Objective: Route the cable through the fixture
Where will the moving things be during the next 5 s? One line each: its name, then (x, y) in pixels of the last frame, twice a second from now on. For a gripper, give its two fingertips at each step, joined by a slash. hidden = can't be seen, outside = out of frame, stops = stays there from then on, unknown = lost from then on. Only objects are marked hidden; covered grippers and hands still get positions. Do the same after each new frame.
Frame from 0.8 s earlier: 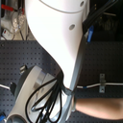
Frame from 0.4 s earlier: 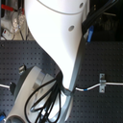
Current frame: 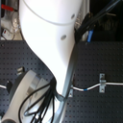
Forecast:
white cable with colored marks: (61, 88) (61, 88) (61, 88) (61, 86) (61, 83) (61, 81) (61, 80) stops
robot gripper: (41, 94)/(40, 97) (47, 93)/(47, 96) (52, 91)/(52, 94) (53, 85)/(53, 88) (53, 80)/(53, 82) (53, 75)/(53, 78) (53, 73)/(53, 76) stops

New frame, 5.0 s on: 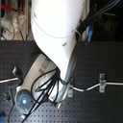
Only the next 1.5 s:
white cable with colored marks: (61, 79) (61, 79) (61, 81) (61, 83)
robot gripper: (54, 73)/(54, 75) (50, 72)/(50, 75) (46, 72)/(46, 75) (42, 72)/(42, 75)

